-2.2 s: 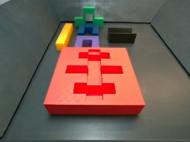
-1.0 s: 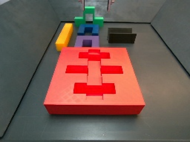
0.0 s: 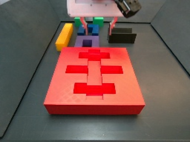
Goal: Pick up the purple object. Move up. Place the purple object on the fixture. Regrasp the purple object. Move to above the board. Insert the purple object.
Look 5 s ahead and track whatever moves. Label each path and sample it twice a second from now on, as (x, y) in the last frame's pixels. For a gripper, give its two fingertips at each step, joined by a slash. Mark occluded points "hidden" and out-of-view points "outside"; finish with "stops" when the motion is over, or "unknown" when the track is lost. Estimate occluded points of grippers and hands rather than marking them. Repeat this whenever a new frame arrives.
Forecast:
purple U-shaped block: (87, 44) (87, 44) (87, 44) (87, 44) (87, 44) (86, 42) (88, 42) (89, 38) (90, 33) stops
gripper: (109, 33)/(88, 33) (110, 42)/(90, 42) (105, 48)/(85, 47) (104, 49)/(84, 49) (104, 50)/(84, 49) (99, 48)/(90, 47) (101, 47)/(92, 47) (103, 47)/(94, 47) (103, 38)/(94, 38) (101, 39)/(91, 39) (103, 37)/(93, 37)

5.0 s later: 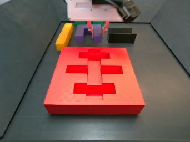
purple U-shaped block: (88, 33) (99, 20) (110, 6) (118, 4) (120, 2) (119, 5) (124, 5) (130, 4) (132, 7) (130, 14) (128, 20)
gripper: (103, 37)/(93, 37) (115, 23)/(105, 23) (127, 7)/(116, 6) outside outside (137, 0)/outside outside outside (149, 7)/(140, 6) (145, 8)/(135, 9) (143, 14)/(133, 15)

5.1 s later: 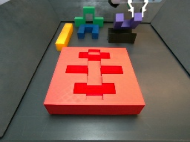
purple U-shaped block: (127, 21) (125, 26) (122, 30) stops
gripper: (142, 16)/(133, 17) (139, 22)/(130, 22) (135, 26)/(126, 26) (139, 27)/(120, 27) (147, 19)/(126, 19) (154, 19)/(131, 21) (163, 18)/(138, 22) (169, 9)/(144, 16) (171, 1)/(147, 10) outside/(148, 7) (175, 1)/(149, 8)

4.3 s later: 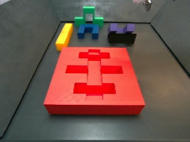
gripper: outside/(148, 8) (174, 0)/(148, 7) (175, 2)/(149, 8) outside/(147, 1) (160, 6)/(137, 3) (153, 14)/(133, 16) (145, 17)/(125, 18) (142, 21)/(123, 22) (140, 25)/(121, 25) (139, 28)/(120, 29) (138, 29)/(119, 29)

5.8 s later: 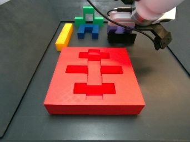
purple U-shaped block: (120, 29) (120, 28) (119, 30) (123, 6) hidden hidden hidden hidden hidden (107, 10) (105, 34)
gripper: (133, 28)/(125, 28) (132, 26)/(124, 26) (131, 28)/(123, 28) outside outside outside outside outside outside outside (135, 21)/(113, 22)

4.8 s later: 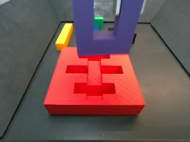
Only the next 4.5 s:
purple U-shaped block: (106, 25) (103, 49) (100, 73) (100, 72) (98, 70) (101, 69) (103, 68) (99, 70) (98, 72) (98, 73)
gripper: (138, 11)/(116, 11) (131, 38)/(111, 39) (127, 65)/(108, 66) (127, 66)/(109, 66) (124, 64)/(106, 64) (126, 66)/(108, 67) (130, 60)/(112, 61) (125, 61)/(107, 62) (124, 67)/(106, 68) (124, 65)/(107, 66)

